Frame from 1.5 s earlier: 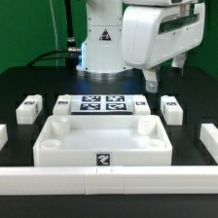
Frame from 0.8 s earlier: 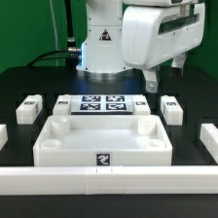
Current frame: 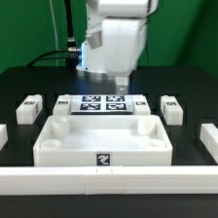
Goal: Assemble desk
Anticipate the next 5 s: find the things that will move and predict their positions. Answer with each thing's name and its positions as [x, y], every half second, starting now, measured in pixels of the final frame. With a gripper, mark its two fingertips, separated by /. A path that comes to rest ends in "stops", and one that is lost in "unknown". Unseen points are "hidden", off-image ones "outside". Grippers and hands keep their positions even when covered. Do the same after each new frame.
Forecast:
white square tabletop: [103, 140] [103, 141] [103, 142] [102, 143] [102, 144] [118, 148] [150, 152] stops
gripper: [121, 93]/[126, 81] [100, 115]/[101, 100] [95, 136]/[96, 120] [95, 131]/[95, 125] [95, 129]/[95, 127] [114, 133]/[114, 131] [137, 136]/[137, 134] [137, 140]/[135, 131] [138, 144]/[134, 127] [138, 143]/[137, 126] [152, 117]/[169, 105]

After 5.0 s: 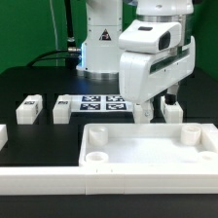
white table leg with tags: [171, 110] [171, 110] [171, 110] [171, 110] [171, 110] [171, 110] [171, 110] [171, 110] [171, 101] [170, 79] [175, 67]
gripper: [152, 117]/[169, 105] [154, 113]/[183, 105] [170, 106]/[205, 103] [172, 102]/[207, 100] [162, 103]/[195, 101] [161, 109]/[194, 107] [160, 116]/[190, 114] [168, 115]/[182, 115] [168, 114]/[181, 112] [166, 76]/[182, 73] [174, 50]/[192, 47]

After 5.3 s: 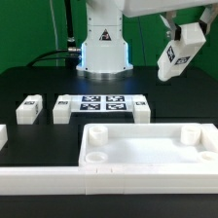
white table leg with tags: [181, 52] [191, 66] [198, 82] [205, 95] [215, 100] [216, 105] [216, 108] [216, 112] [216, 120] [216, 125] [214, 125]
gripper: [177, 39]/[196, 36] [195, 39]/[215, 37] [186, 43]/[207, 43] [202, 63]/outside [207, 70]/outside [216, 78]/outside [214, 82]/outside [210, 81]/outside [212, 88]/outside [210, 96]/outside [208, 96]/outside

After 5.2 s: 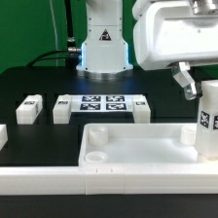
gripper: [200, 97]/outside [199, 97]/outside [198, 97]/outside [195, 98]/outside [198, 98]/outside [202, 96]/outside [203, 95]/outside [200, 95]/[216, 99] [209, 94]/outside [203, 94]/outside [190, 102]/outside

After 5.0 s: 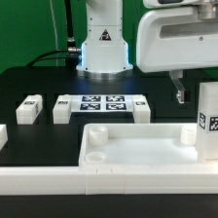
gripper: [190, 102]/outside [200, 102]/outside [204, 102]/outside [213, 101]/outside [213, 100]/outside [199, 104]/outside [193, 102]/outside [204, 101]/outside [213, 98]/outside [215, 98]/outside [197, 104]/outside

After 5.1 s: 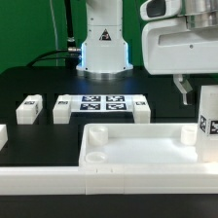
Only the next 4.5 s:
white square tabletop: [150, 152] [150, 152] [150, 152] [150, 152] [149, 151] [149, 151] [149, 151] [149, 151] [148, 150] [143, 145]
white table leg with tags: [213, 128] [212, 128] [211, 128] [210, 128] [211, 128] [212, 128] [212, 128] [212, 128] [210, 128] [201, 127]
gripper: [195, 105]/outside [194, 107]/outside [203, 106]/outside [205, 103]/outside [215, 103]/outside [216, 101]/outside [210, 98]/outside [192, 103]/outside [200, 103]/outside [191, 103]/[214, 107]

